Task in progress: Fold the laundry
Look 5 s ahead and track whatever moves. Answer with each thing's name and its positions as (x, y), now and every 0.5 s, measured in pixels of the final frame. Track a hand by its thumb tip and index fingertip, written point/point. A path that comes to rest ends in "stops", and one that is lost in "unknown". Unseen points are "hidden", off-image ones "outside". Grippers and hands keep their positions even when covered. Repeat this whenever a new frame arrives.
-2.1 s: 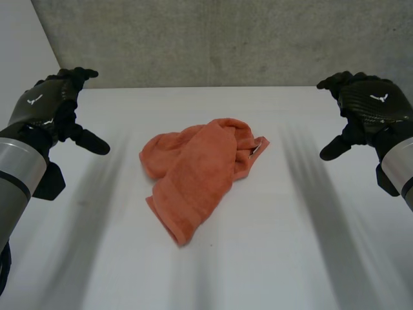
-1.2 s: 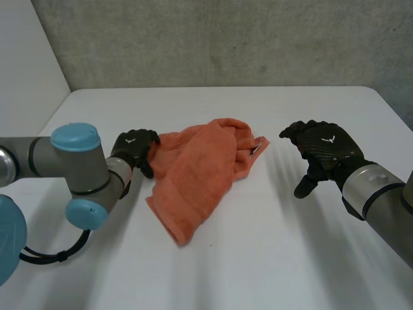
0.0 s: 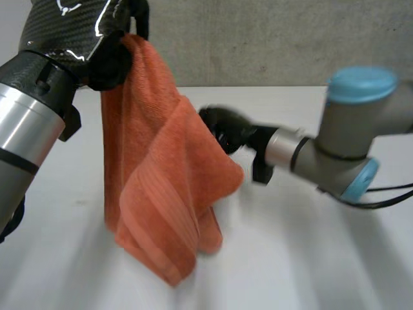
orange towel: (165, 167) (141, 123) (166, 158) (179, 152) (224, 155) (235, 230) (232, 231) (231, 232) (231, 232) (231, 232) (217, 215)
left hand: (127, 58)/(143, 37) (106, 39)/(120, 17) (123, 48)/(141, 28) (128, 59)/(143, 39) (135, 111)/(148, 90) (140, 185)/(149, 162) (118, 194)/(121, 153) (122, 227)/(125, 185) (121, 220)/(123, 178) (124, 224)/(126, 180) (125, 220)/(128, 173)
right hand: (216, 150)/(198, 124) (276, 129)/(261, 67) (190, 197)/(177, 178) (218, 165)/(210, 148) (289, 170)/(282, 149) (288, 243)/(270, 216) (268, 213)/(243, 175) (249, 217)/(221, 184) (223, 208)/(197, 179) (227, 202)/(206, 183) (227, 167)/(213, 153)

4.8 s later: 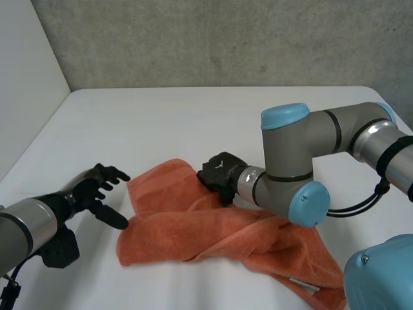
orange towel: (231, 232) (195, 189) (240, 191) (245, 197) (248, 203) (248, 204) (247, 206) (247, 206) (248, 205) stops
left hand: (125, 225)/(128, 179) (125, 212)/(127, 165) (150, 229)/(164, 175) (154, 227)/(166, 193) (159, 226)/(170, 200) (148, 225)/(164, 189) (142, 229)/(162, 193) (150, 232)/(170, 199) (152, 231)/(172, 196) (147, 229)/(168, 189) (141, 220)/(162, 180)
right hand: (226, 202)/(208, 187) (228, 114)/(221, 102) (331, 117)/(328, 104) (354, 133)/(352, 121) (367, 149)/(366, 138) (366, 156)/(364, 145) (365, 161)/(362, 150) (365, 162)/(362, 151) (367, 161)/(364, 150) (368, 162)/(365, 151) (370, 161)/(368, 150)

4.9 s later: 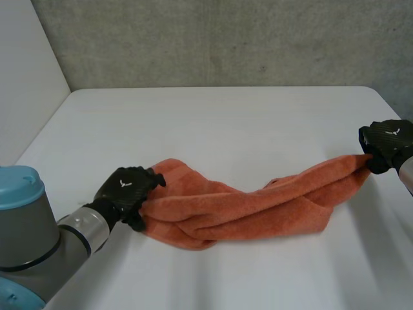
orange towel: (249, 204) (251, 197) (254, 189) (232, 185) (214, 68) (213, 117) (212, 165) (211, 165) (210, 164) (212, 165) (214, 166)
left hand: (143, 227)/(164, 184) (136, 193)/(152, 164) (130, 159)/(140, 143) (112, 136)/(121, 123) outside outside (121, 193)/(130, 178) (116, 190)/(125, 175) (116, 188)/(123, 174) (113, 202)/(119, 188) (109, 215)/(116, 203)
right hand: (368, 163)/(367, 152) (375, 154)/(373, 142) (382, 144)/(379, 131) (395, 150)/(386, 136) outside outside (345, 205)/(334, 180) (328, 214)/(320, 186) (327, 209)/(321, 185) (342, 195)/(338, 175) (357, 181)/(354, 164)

